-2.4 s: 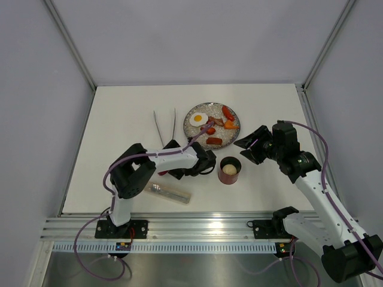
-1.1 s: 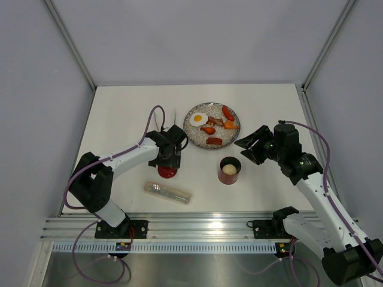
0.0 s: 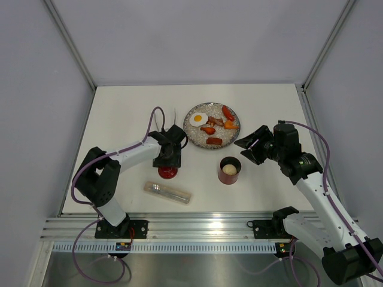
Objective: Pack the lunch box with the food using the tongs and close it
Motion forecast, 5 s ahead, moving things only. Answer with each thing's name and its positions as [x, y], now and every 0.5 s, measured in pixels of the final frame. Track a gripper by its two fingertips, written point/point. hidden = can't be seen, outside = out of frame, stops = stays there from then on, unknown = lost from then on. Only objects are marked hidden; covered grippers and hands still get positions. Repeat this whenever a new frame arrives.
red round lid: [168, 171] [167, 171] [166, 170] [178, 163] [197, 159] [223, 162] [229, 164] stops
robot's left gripper: [161, 167]/[175, 167] [162, 168]/[174, 168] [161, 167]/[172, 168] [166, 161]/[178, 163] [192, 154]/[204, 159] [218, 156]/[229, 163] [224, 159]/[235, 166] stops
robot's right gripper: [236, 142]/[242, 151] [236, 142]/[242, 151] [235, 142]/[241, 151] [238, 144]/[245, 153] [259, 156]/[268, 167] [266, 159]/[276, 170] [266, 160]/[276, 171] [266, 162]/[276, 174] [265, 162]/[275, 174] [258, 167]/[261, 171] [249, 165]/[249, 165]

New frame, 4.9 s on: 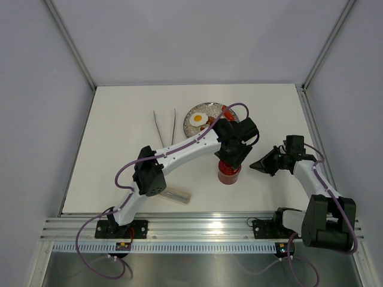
robot's right gripper: [251, 166]/[251, 166] [240, 166]/[240, 166] [240, 167]/[240, 167] [239, 166]/[239, 166] [237, 167]/[237, 167] [235, 169]/[235, 169] [235, 173]/[235, 173] [236, 173]/[236, 173] [239, 174]/[239, 174] stops

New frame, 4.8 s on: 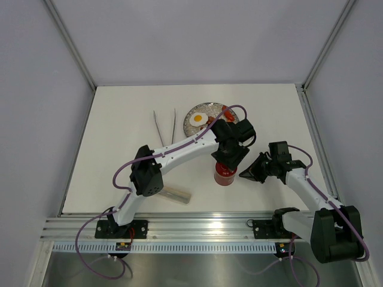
red round lid: [226, 167] [225, 167] [223, 167] [223, 167] [222, 168] [221, 168] [221, 168] [221, 169] [220, 169] stops
red cylindrical lunch box: [226, 172] [225, 172] [224, 172] [223, 172] [220, 175] [219, 175] stops
robot's left gripper: [221, 163]/[231, 170] [220, 163]/[230, 170] [218, 162]/[228, 170] [219, 162]/[228, 169] [218, 162]/[227, 170] [216, 163]/[226, 171] [216, 163]/[225, 171] [218, 165]/[227, 173] [216, 164]/[225, 172] stops
robot's right gripper: [240, 175]/[240, 175] [240, 175]/[240, 175] [240, 174]/[240, 174] [235, 165]/[235, 165] [229, 167]/[229, 167] [234, 168]/[234, 168] [237, 171]/[237, 171] stops

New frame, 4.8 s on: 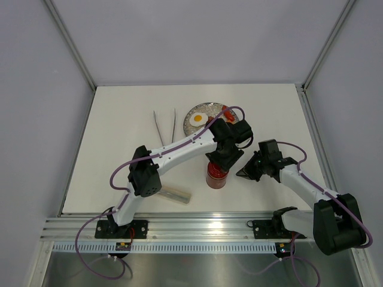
robot's left gripper: [214, 163]/[223, 171] [213, 164]/[222, 172] [213, 165]/[222, 173] [213, 166]/[222, 174] [213, 166]/[222, 174] [210, 164]/[227, 178] [199, 148]/[219, 158] [164, 147]/[185, 147] [158, 148]/[179, 148] stops
robot's right gripper: [237, 174]/[237, 174] [237, 174]/[237, 174] [237, 174]/[237, 174] [237, 174]/[237, 174] [238, 174]/[238, 174] [243, 174]/[243, 175] [252, 159]/[253, 159] [221, 156]/[223, 156] [219, 159]/[221, 159] [219, 167]/[221, 167] [218, 156]/[220, 156]

